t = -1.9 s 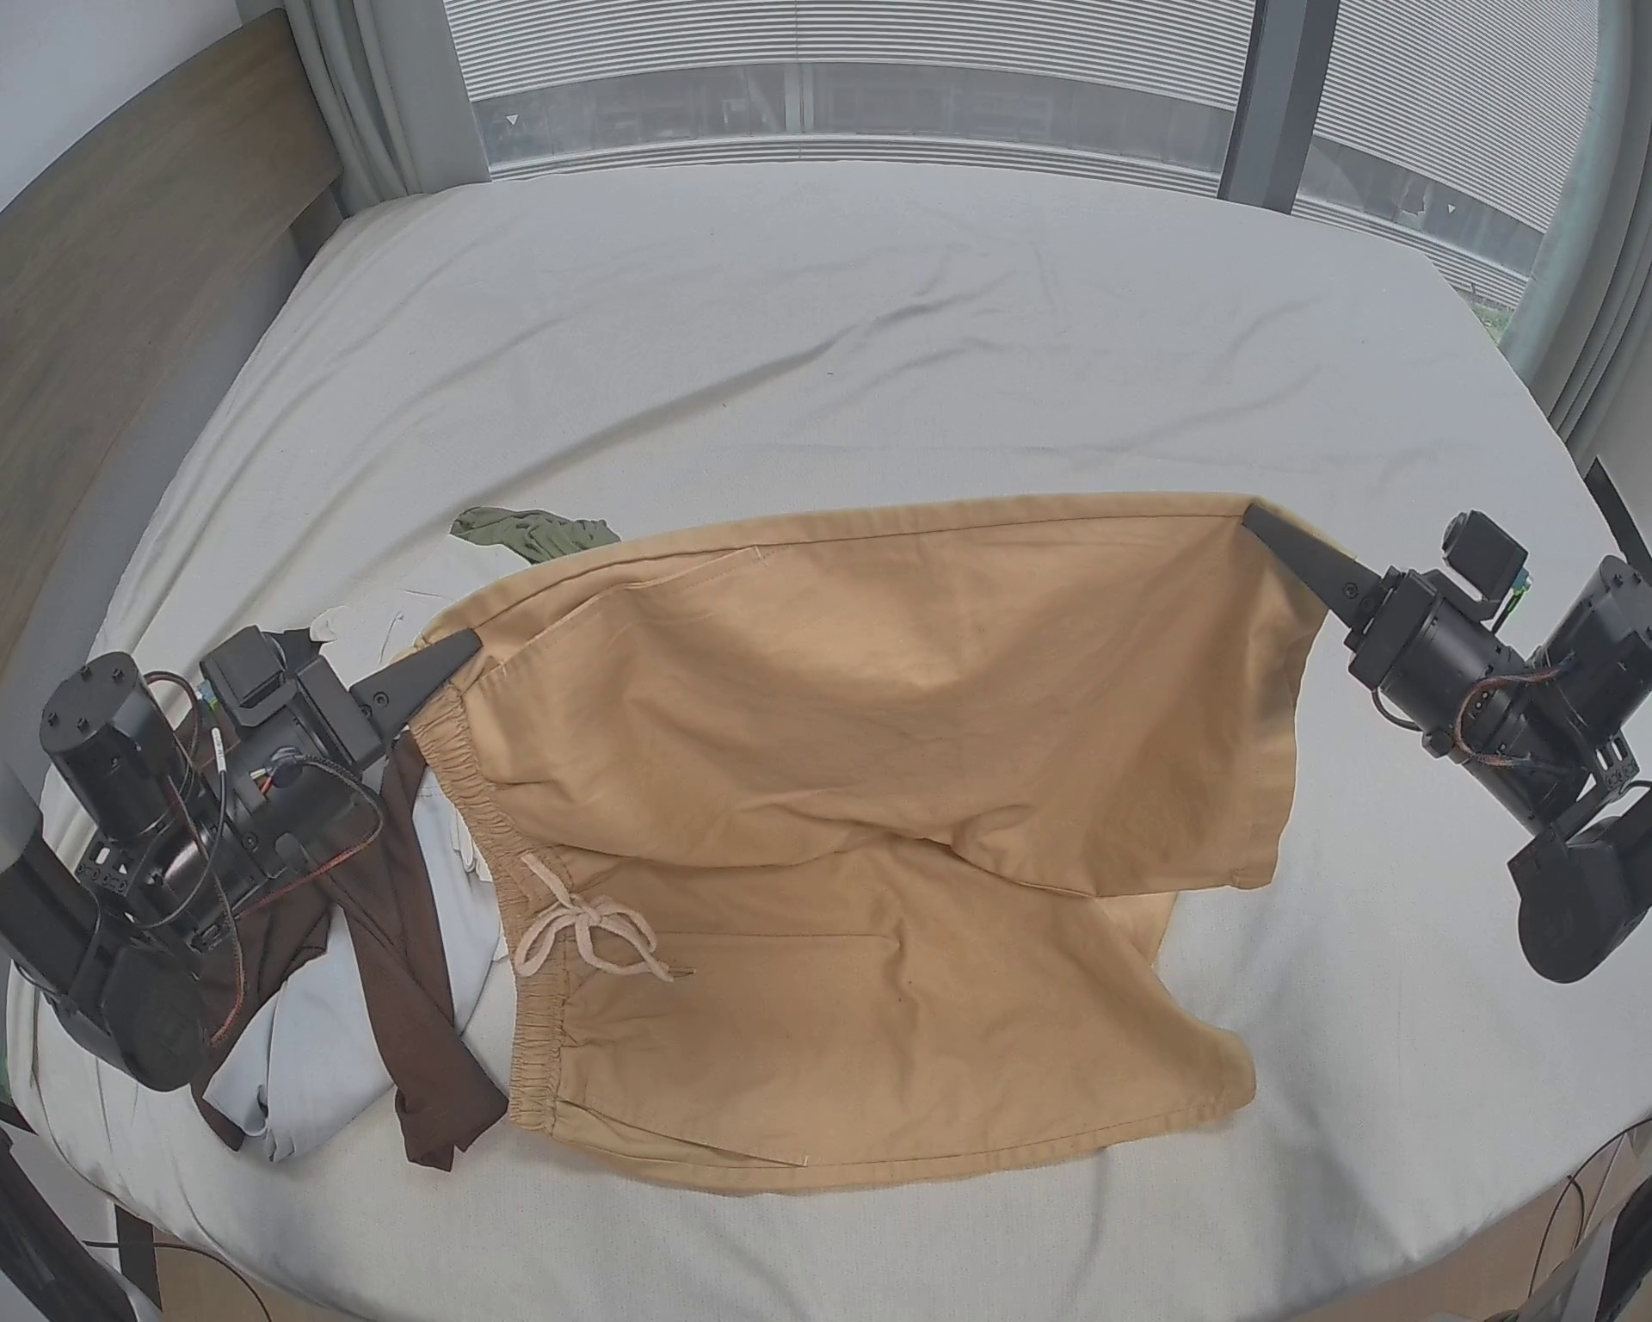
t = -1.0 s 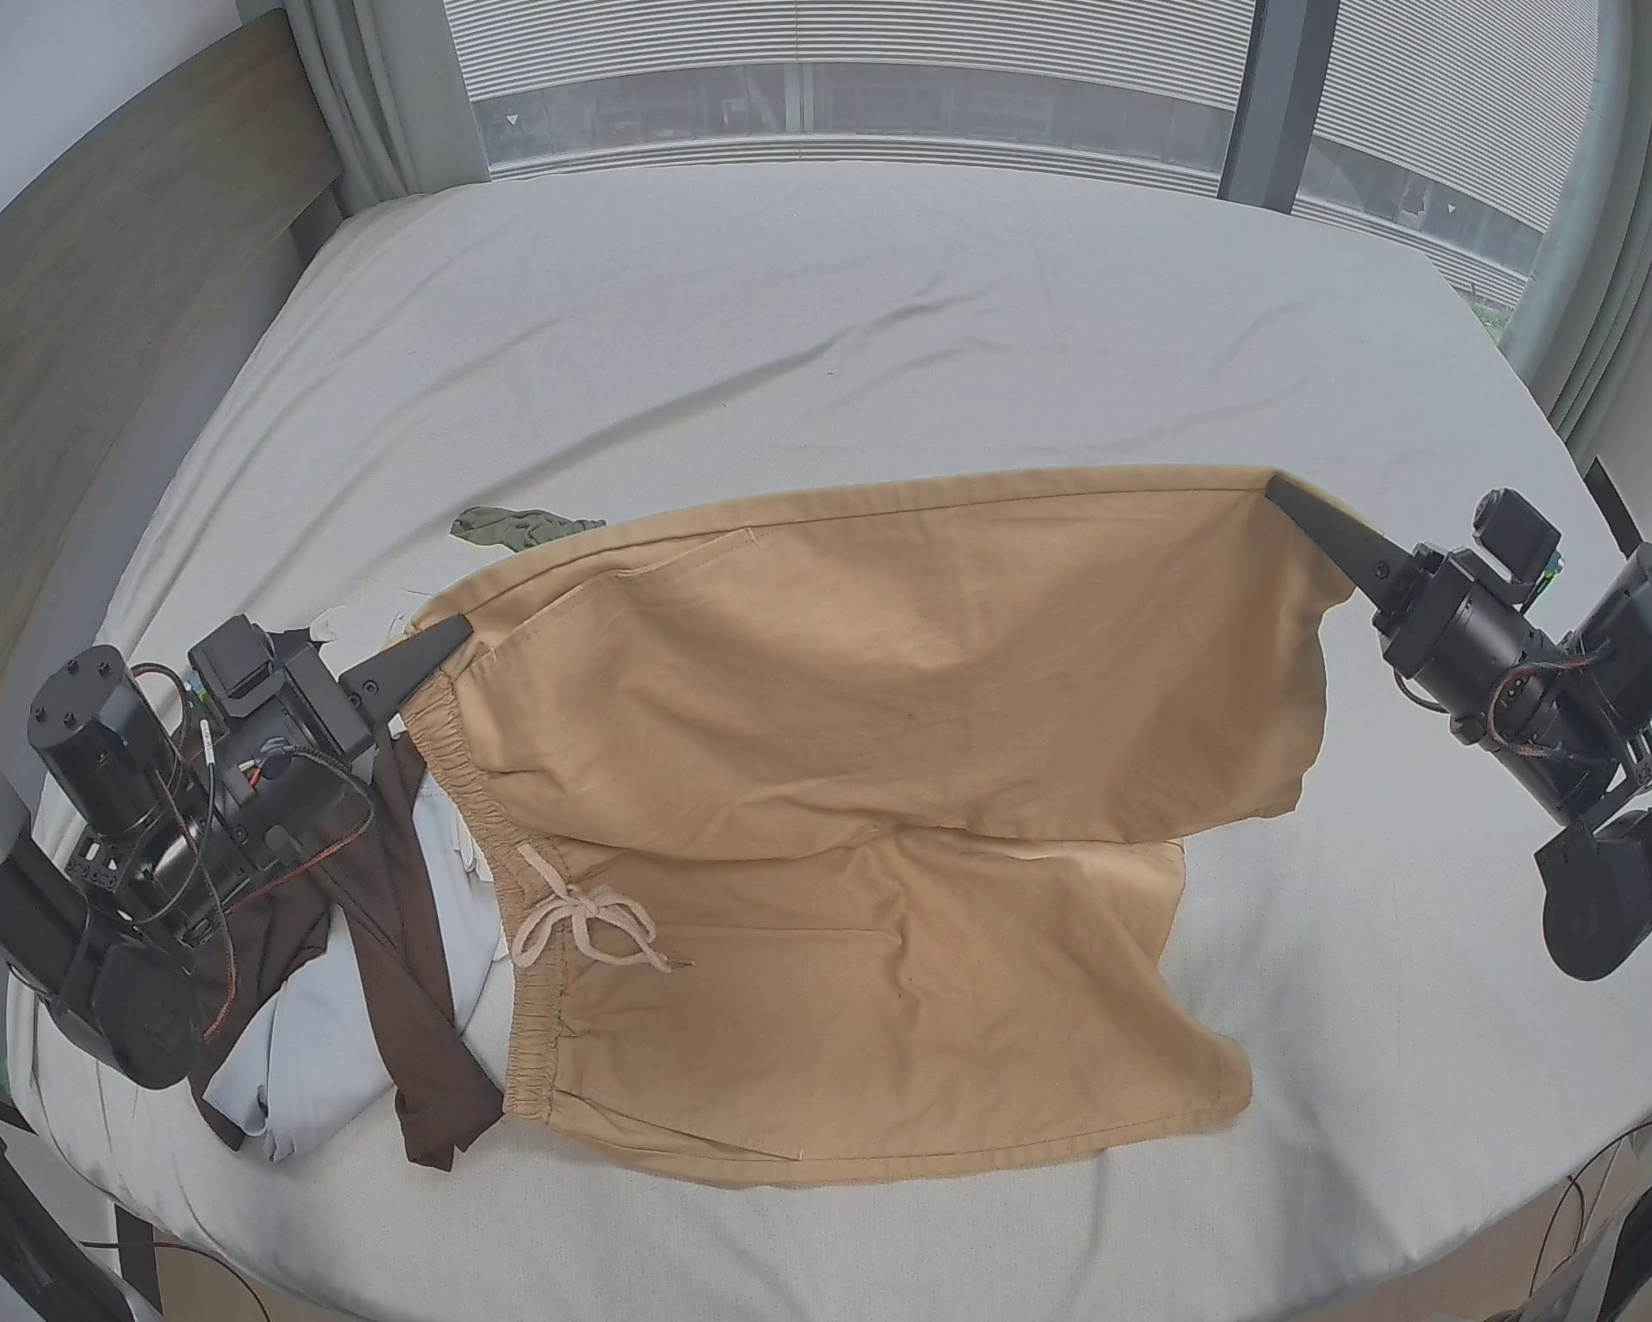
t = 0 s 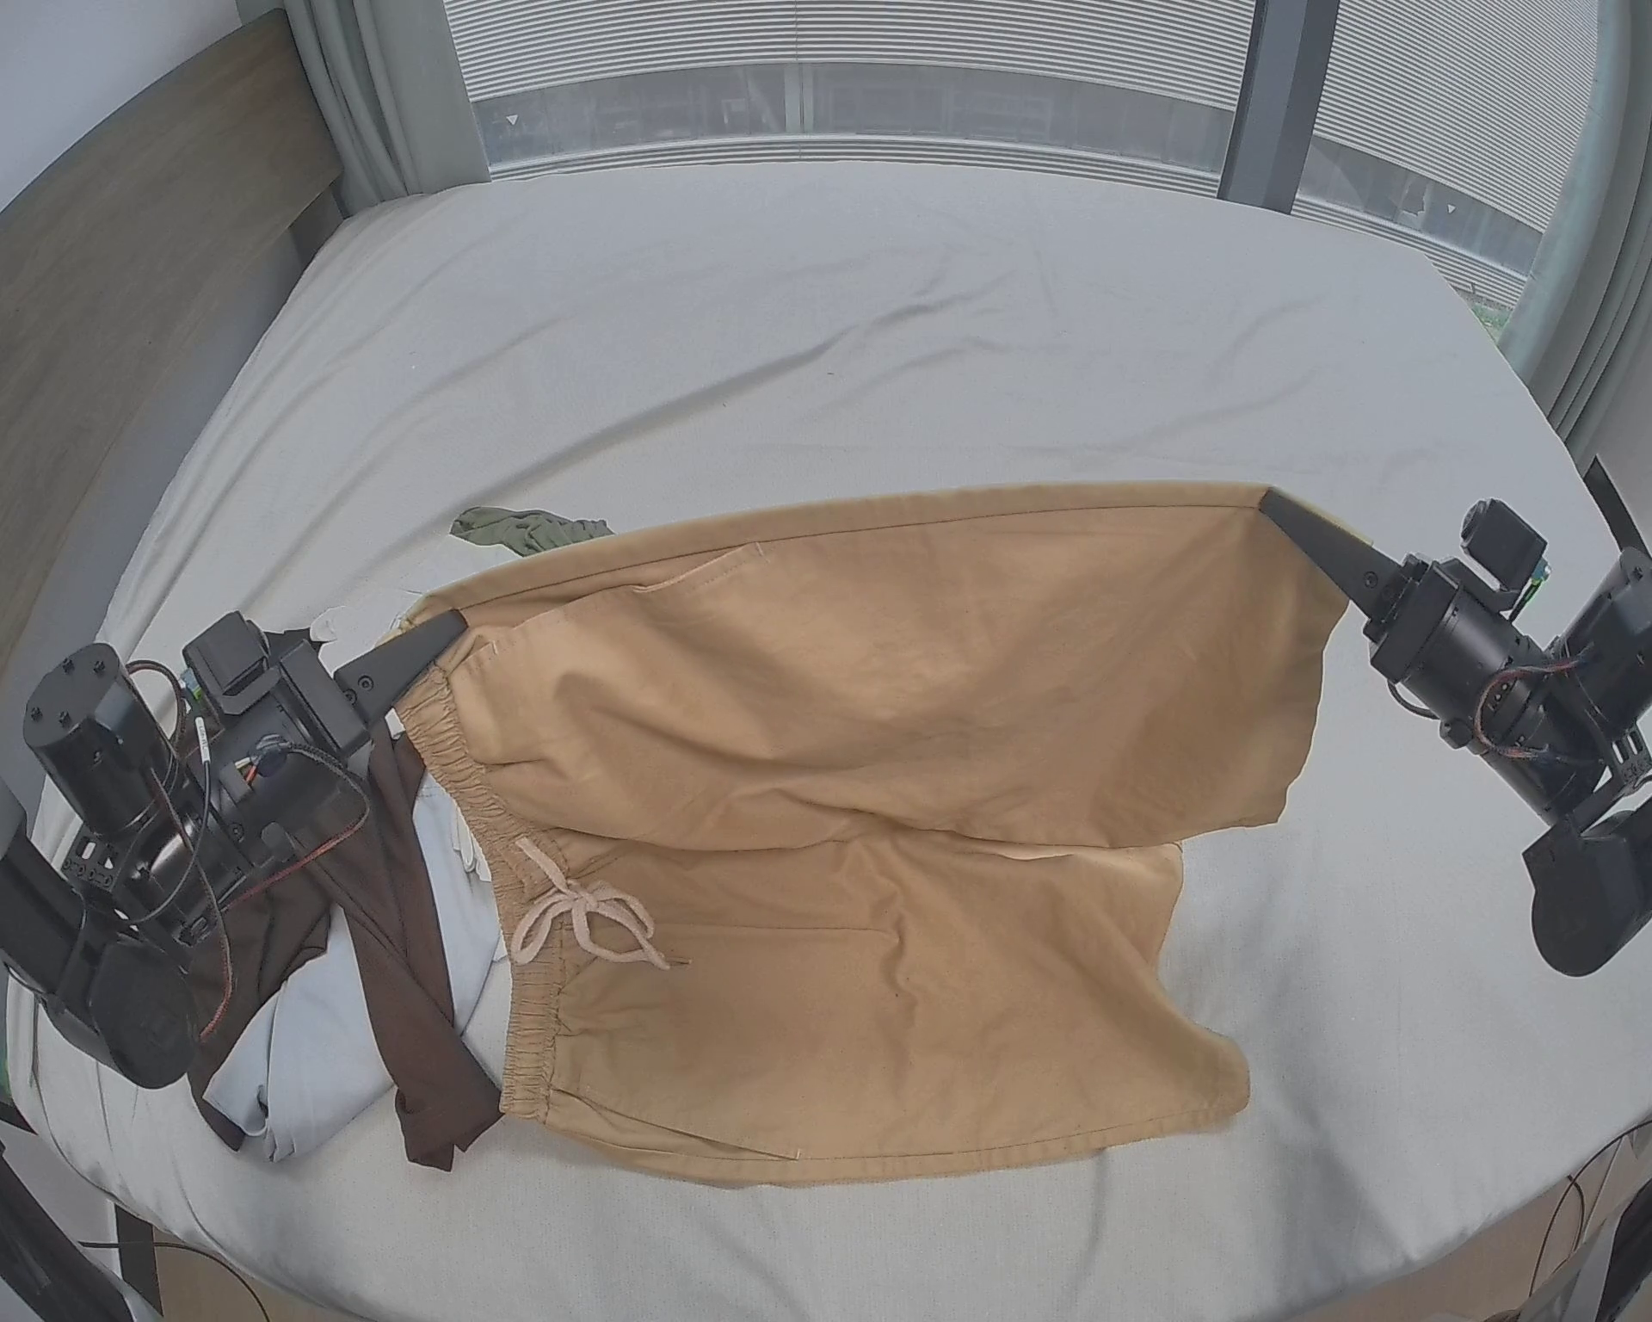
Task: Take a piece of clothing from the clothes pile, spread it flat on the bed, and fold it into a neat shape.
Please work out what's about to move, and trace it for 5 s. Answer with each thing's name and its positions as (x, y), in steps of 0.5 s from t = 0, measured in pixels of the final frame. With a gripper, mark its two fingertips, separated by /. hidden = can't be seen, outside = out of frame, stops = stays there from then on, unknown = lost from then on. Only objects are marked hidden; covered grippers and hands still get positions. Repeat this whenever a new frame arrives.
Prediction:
tan drawstring shorts: (878, 813) (863, 823) (856, 827) (854, 829) (849, 833) (838, 850) stops
robot's left gripper: (450, 623)/(452, 619) (446, 628)/(449, 625) (489, 632)/(492, 628) (489, 600)/(492, 596) (498, 607)/(501, 604) (481, 633)/(535, 579) (459, 713)/(517, 665) (443, 799)/(504, 785) (489, 817)/(552, 815) stops
robot's right gripper: (1270, 494)/(1271, 495) (1214, 491)/(1215, 491) (1183, 498)/(1185, 498) (1157, 483)/(1159, 484) (1134, 489)/(1136, 490) (1110, 494)/(1155, 511) (1157, 623)/(1204, 638) (1165, 745)/(1223, 739) (1122, 832)/(1181, 826) (1072, 891)/(1133, 881) (1051, 890)/(1100, 895)

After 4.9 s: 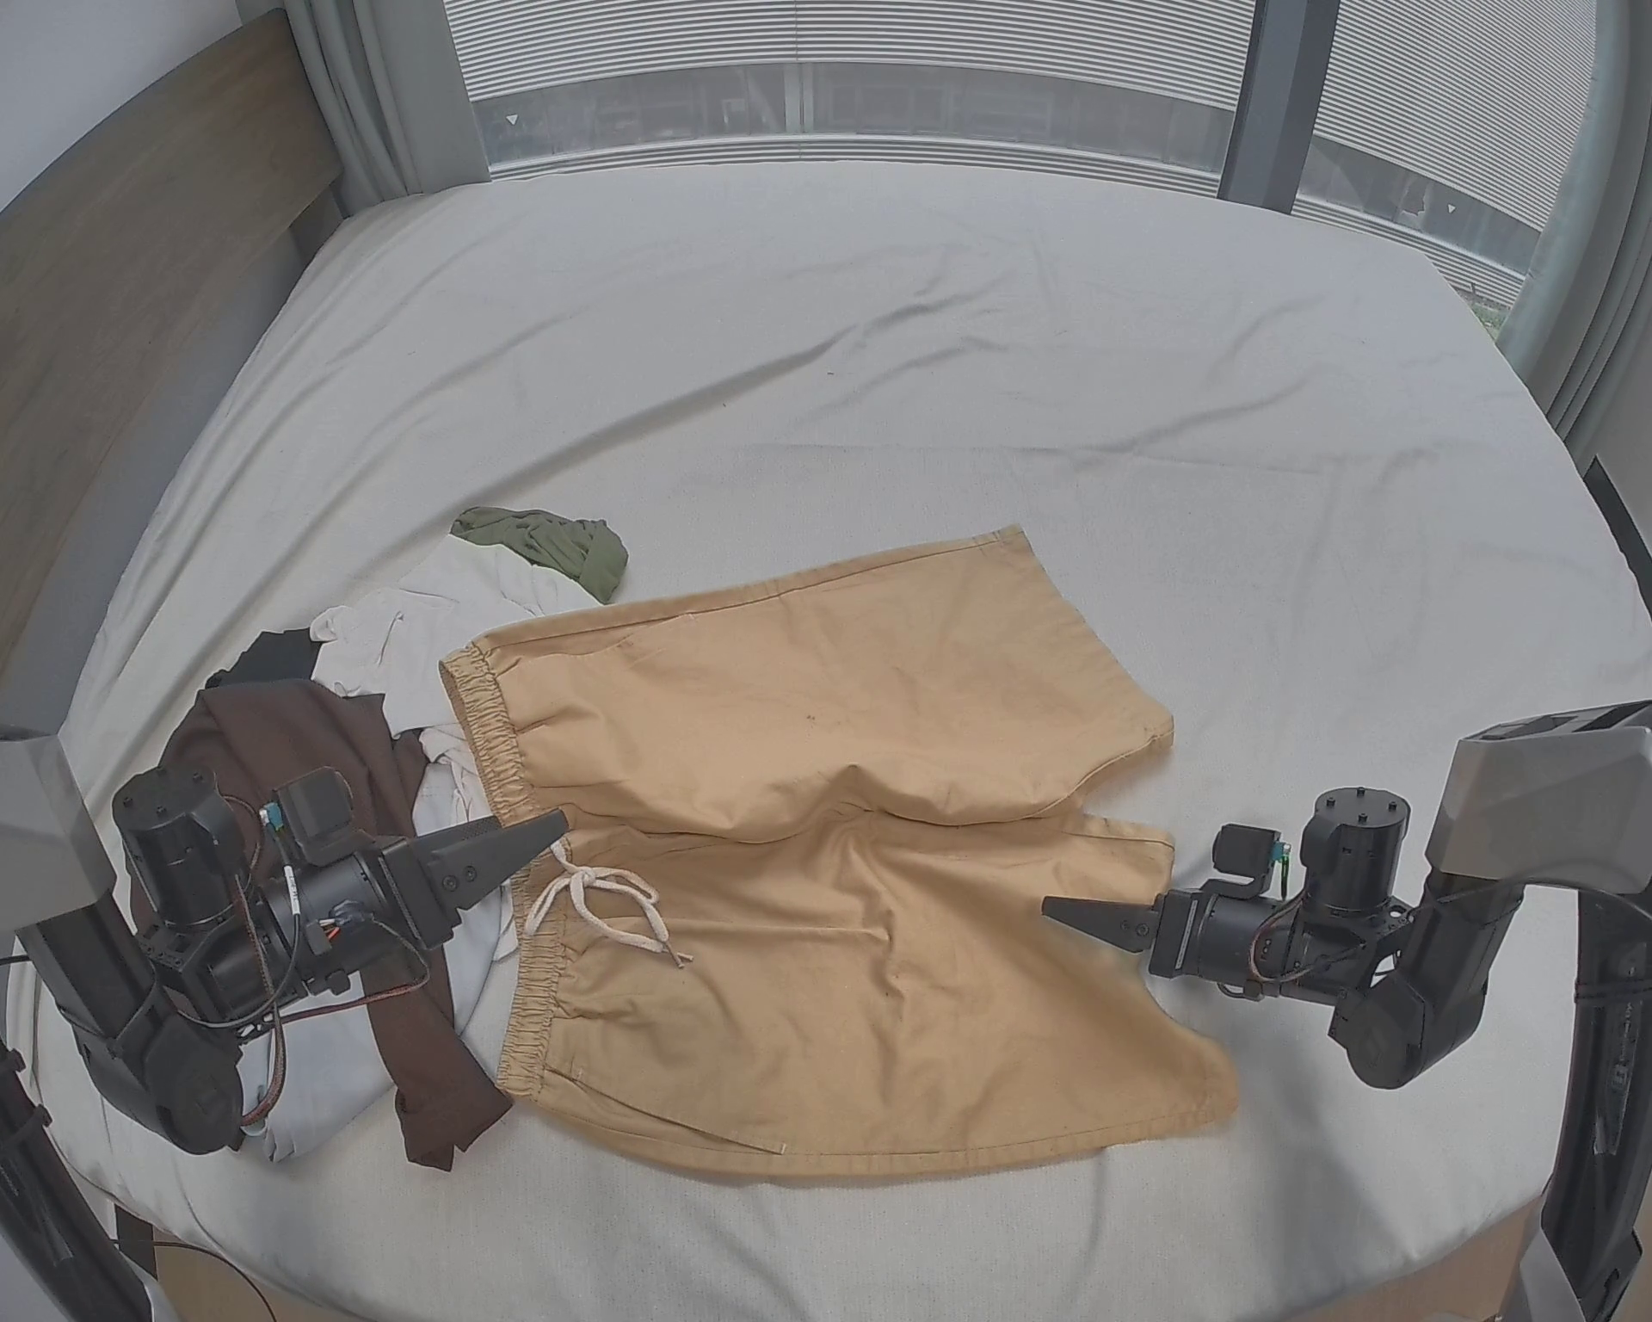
robot's left gripper: (496, 821)/(559, 821) (496, 817)/(559, 817) (496, 815)/(559, 815) (497, 816)/(560, 816) (501, 825)/(565, 825) (503, 829)/(567, 829) (503, 827)/(567, 827) (503, 826)/(567, 826) (503, 839)/(567, 840) (491, 969)/(562, 986) (508, 1041)/(581, 1049)
robot's right gripper: (1048, 899)/(1102, 899) (1100, 848)/(1140, 862) (1158, 791)/(1194, 812) (1215, 737)/(1249, 762) (1195, 788)/(1238, 799) (1177, 813)/(1221, 822) (1191, 819)/(1193, 819) (1219, 795)/(1221, 795) (1224, 783)/(1229, 784) (1184, 768)/(1226, 768) (1178, 759)/(1221, 754)

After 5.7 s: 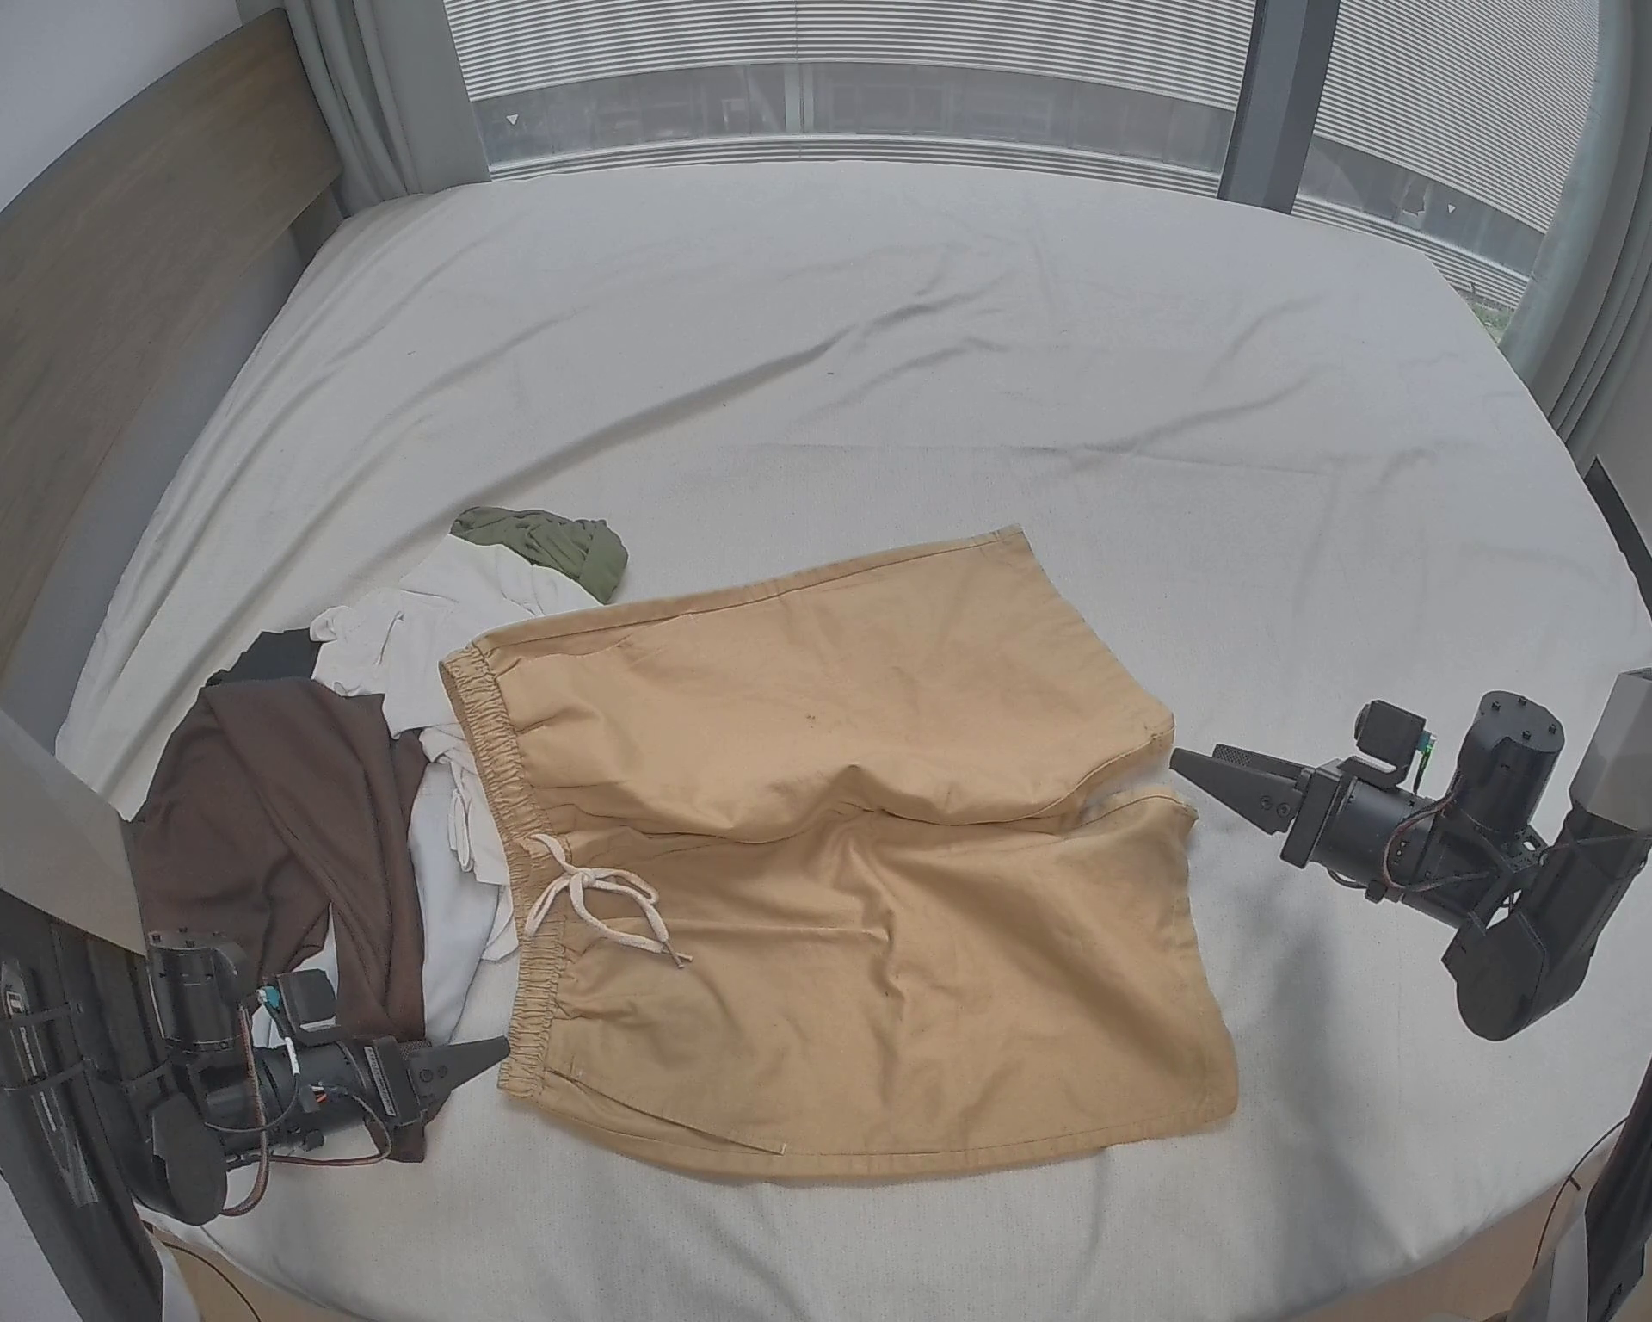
robot's left gripper: (429, 1045)/(503, 1046) (487, 1065)/(563, 1079) (518, 1072)/(595, 1086) (541, 1078)/(559, 1082) (547, 1079)/(553, 1080) (550, 1080)/(556, 1082) (551, 1081)/(557, 1082) (553, 1082)/(559, 1083) (552, 1079)/(558, 1081) (545, 1108)/(551, 1109) (546, 1118)/(552, 1120)
robot's right gripper: (1178, 753)/(1220, 747) (1180, 749)/(1222, 743) (1183, 748)/(1225, 742) (1182, 758)/(1224, 752) (1184, 921)/(1241, 895) (1205, 1082)/(1263, 1045) (1190, 1110)/(1248, 1068) (1172, 1114)/(1225, 1072) (1196, 1110)/(1200, 1107) (1203, 1136)/(1207, 1133) (1205, 1126)/(1209, 1122)

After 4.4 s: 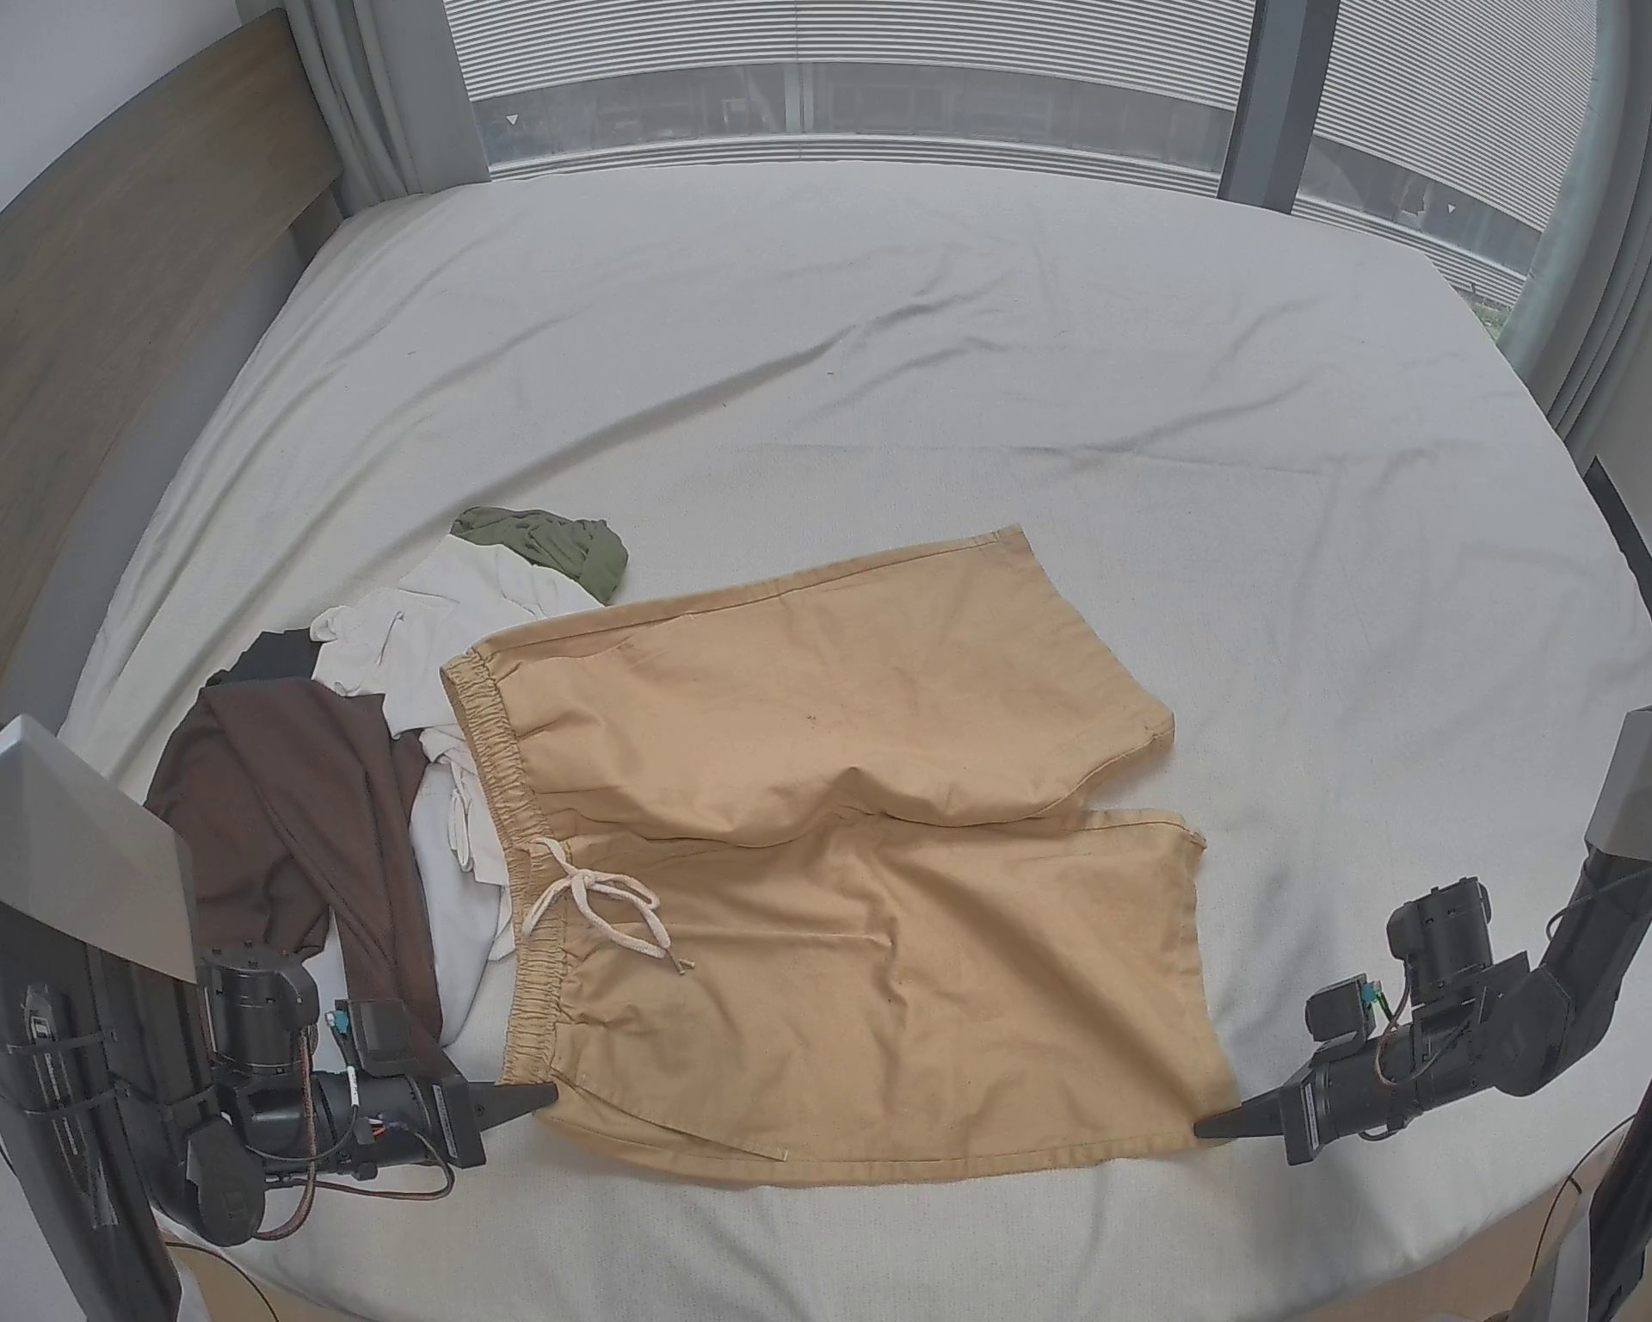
tan drawstring shorts: (844, 862) (848, 870) (846, 851) (838, 813) (838, 819) (845, 846) (839, 826) (835, 788) (832, 749) (829, 720) (823, 720)
robot's left gripper: (546, 1097)/(552, 1098) (548, 1129)/(554, 1131) (527, 1027)/(533, 1028) (485, 886)/(488, 884) (481, 911)/(484, 909) (495, 1018)/(500, 1017) (475, 967)/(479, 965) (464, 875)/(468, 872) (455, 813)/(459, 808) (442, 748)/(446, 742) (462, 743)/(465, 737)
robot's right gripper: (1200, 1131)/(1204, 1128) (1206, 1137)/(1210, 1134) (1203, 1013)/(1206, 1010) (1221, 831)/(1223, 830) (1225, 891)/(1227, 889) (1234, 966)/(1237, 963) (1248, 902)/(1250, 900) (1253, 697)/(1254, 698) (1202, 585)/(1205, 586) (1160, 547)/(1163, 548) (1116, 536)/(1119, 538)

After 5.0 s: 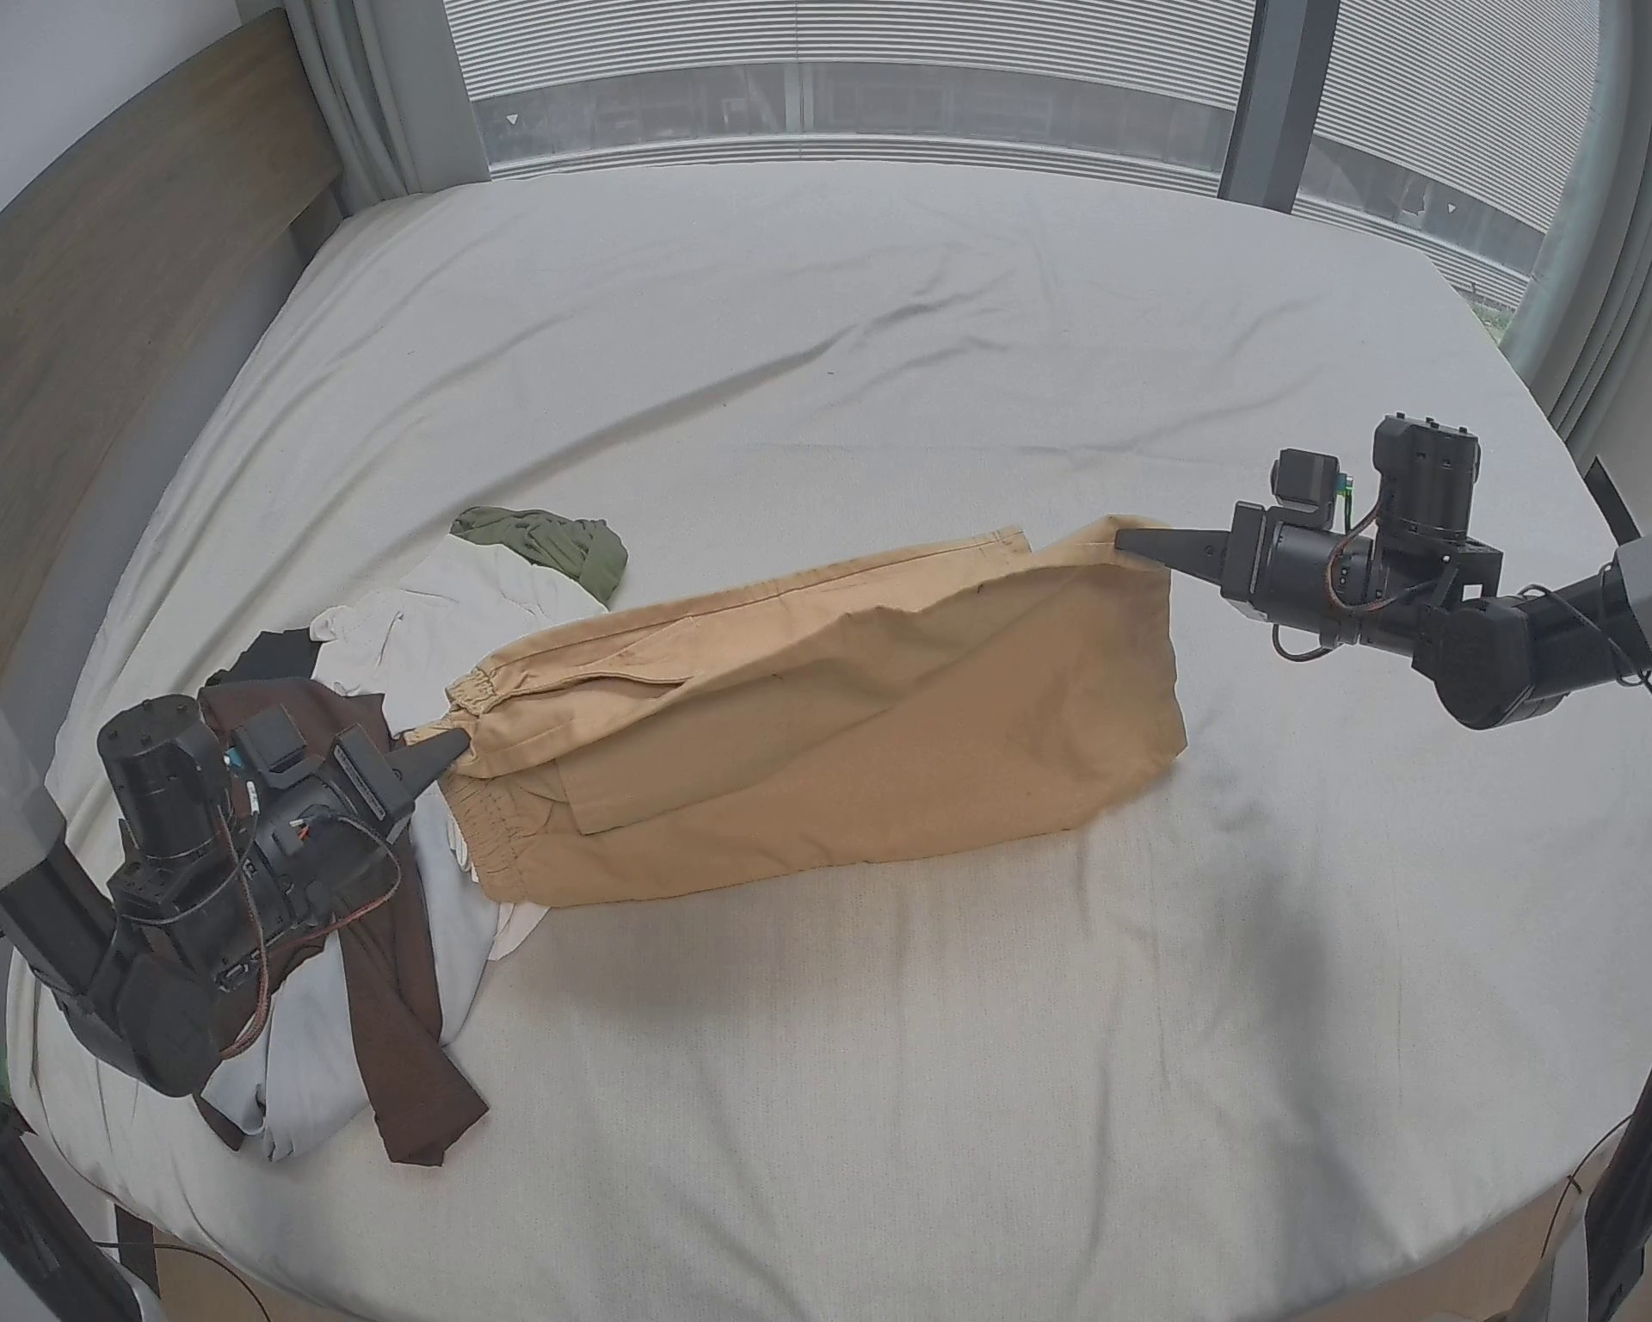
tan drawstring shorts: (823, 720) (821, 718) (815, 722) (810, 726) (810, 726) (810, 726) (810, 726) (810, 726) (810, 726) (826, 746) (869, 806)
robot's left gripper: (462, 743)/(465, 737) (465, 733)/(469, 727) (444, 750)/(486, 691) (427, 736)/(467, 662) (469, 775)/(518, 715) (468, 793)/(530, 752) stops
robot's right gripper: (1116, 536)/(1119, 538) (1093, 527)/(1097, 529) (1054, 509)/(1094, 527) (1062, 546)/(1122, 580) (1114, 684)/(1171, 707) (1105, 770)/(1164, 790) (1064, 781)/(1126, 802) (991, 753)/(1051, 773) (986, 744)/(1034, 761) (1009, 803)/(1017, 805) (1063, 925)/(1072, 924)

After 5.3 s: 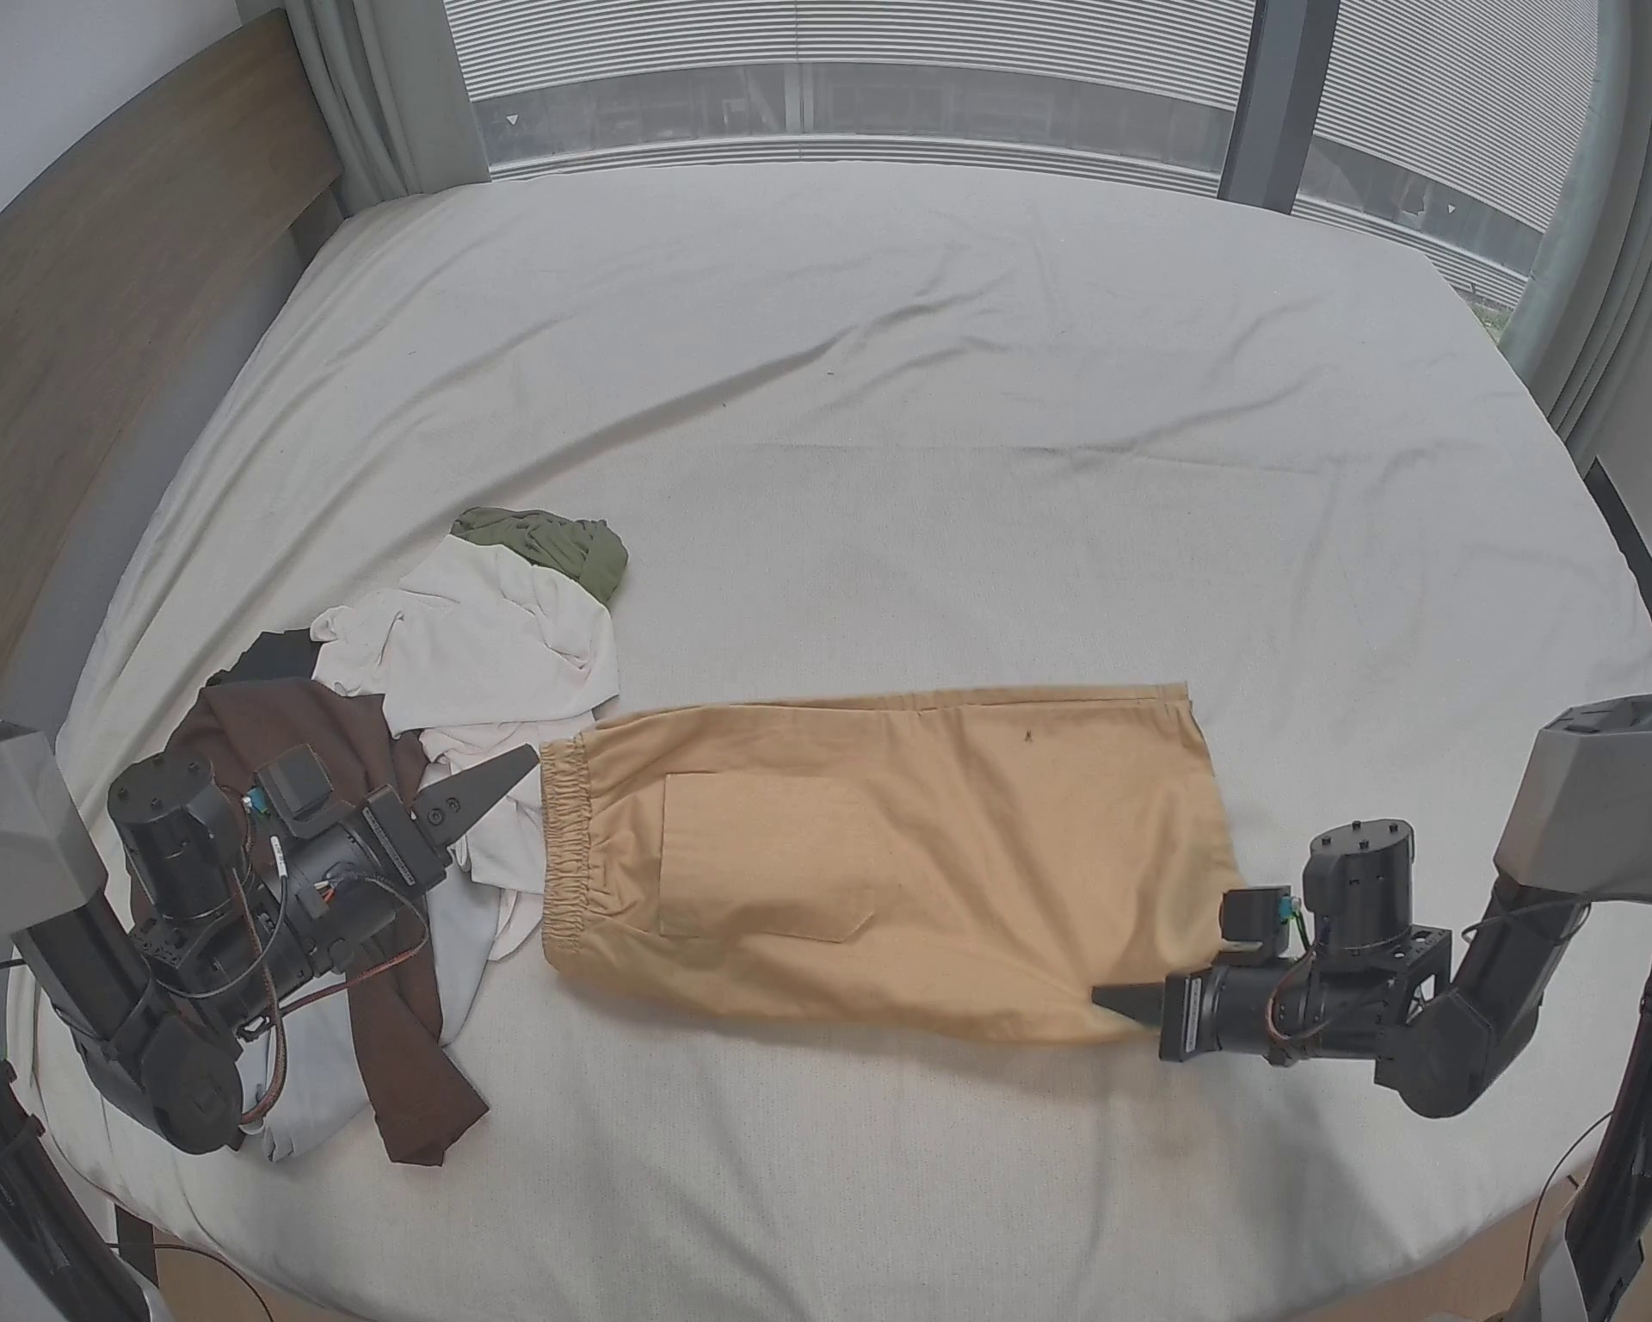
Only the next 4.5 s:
tan drawstring shorts: (906, 862) (958, 933) (968, 952) stops
robot's left gripper: (469, 800)/(529, 756) (470, 801)/(531, 758) (491, 832)/(554, 793) (511, 866)/(577, 831) (544, 904)/(616, 893) (575, 975)/(655, 967) (613, 1035)/(697, 1031) (641, 1015)/(718, 984) (652, 967)/(726, 925) (673, 942)/(683, 936)
robot's right gripper: (1105, 1004)/(1114, 1001) (1177, 1084)/(1187, 1082) (1117, 1178)/(1202, 1137) (1030, 1274)/(1107, 1198) (971, 1177)/(1039, 1071) (1041, 1032)/(1107, 950) (1049, 1016)/(1116, 936) stops

